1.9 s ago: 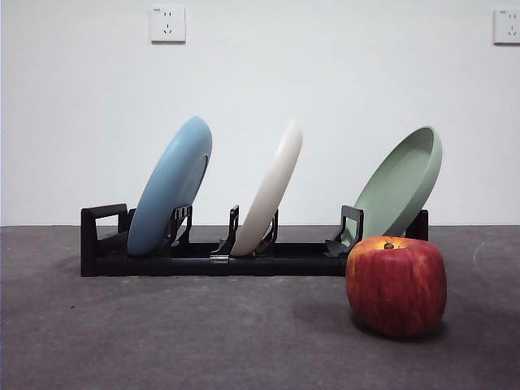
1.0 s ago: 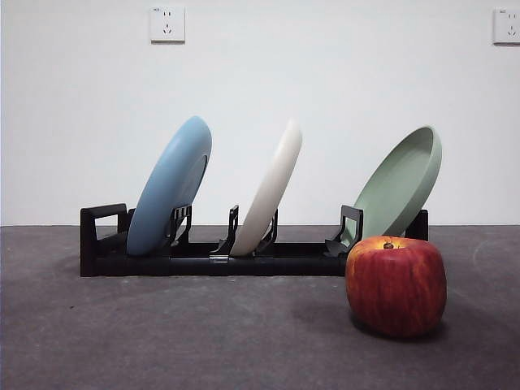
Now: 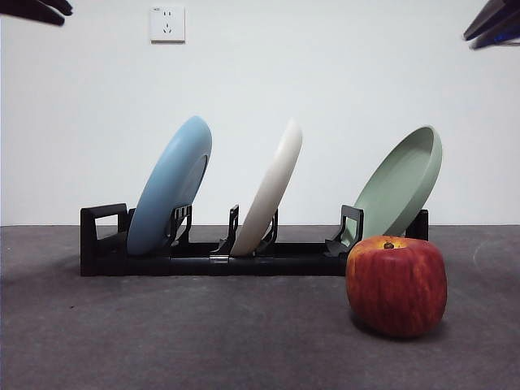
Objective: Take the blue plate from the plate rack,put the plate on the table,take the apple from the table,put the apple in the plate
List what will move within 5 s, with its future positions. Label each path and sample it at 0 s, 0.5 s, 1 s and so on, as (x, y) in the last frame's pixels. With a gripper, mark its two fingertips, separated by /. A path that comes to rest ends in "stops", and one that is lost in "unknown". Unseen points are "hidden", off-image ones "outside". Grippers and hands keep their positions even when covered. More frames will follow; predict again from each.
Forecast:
blue plate: (170, 186) (170, 186) (170, 186) (170, 186) (172, 173) (149, 90) (119, 58) (140, 190) (173, 299) (182, 319) (182, 319)
left gripper: (63, 23)/(71, 12) (98, 56)/(125, 28) (134, 95)/(174, 62) (167, 130)/(202, 113) (184, 125)/(204, 122) (192, 106)/(201, 110) outside (179, 164)/(187, 171) (206, 289)/(231, 313) (214, 284)/(263, 327) outside
right gripper: (464, 37)/(471, 47) (448, 17)/(486, 69) (437, 4)/(496, 82) (437, 4)/(495, 82) (437, 4)/(495, 82) (437, 4)/(495, 81) (437, 4)/(495, 81) (437, 4)/(495, 81) (436, 3)/(493, 81) (419, 16)/(482, 91) (375, 134)/(449, 168)

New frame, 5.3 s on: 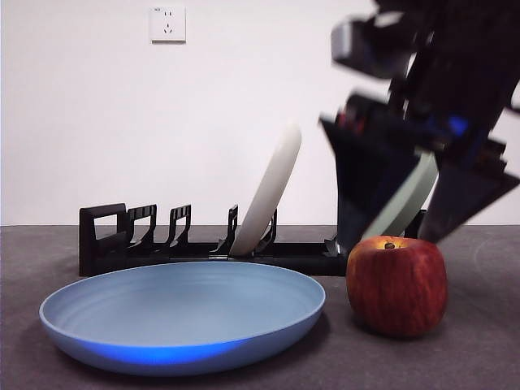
red apple: (396, 287) (397, 285) (302, 245) (232, 241) (212, 271) (206, 277) stops
right gripper: (344, 253)/(422, 242) (352, 302)/(431, 281) (261, 260)/(332, 251) (185, 253)/(265, 249) (159, 286)/(254, 274) (186, 155)/(276, 164) (266, 46)/(321, 63) (360, 14)/(367, 21) (385, 85)/(392, 94) stops

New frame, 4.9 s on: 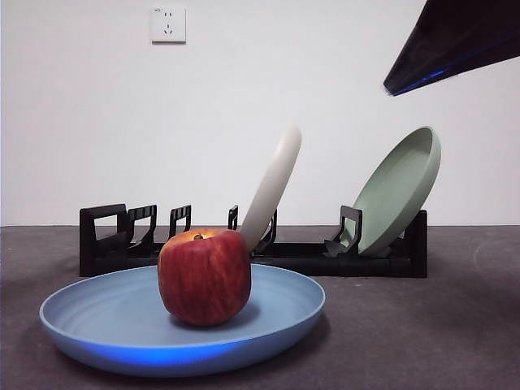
right gripper: (385, 86)/(392, 95) (385, 86)/(392, 95) (385, 86)/(392, 95) (388, 89)/(395, 98) (427, 76)/(433, 83) outside outside outside outside outside outside

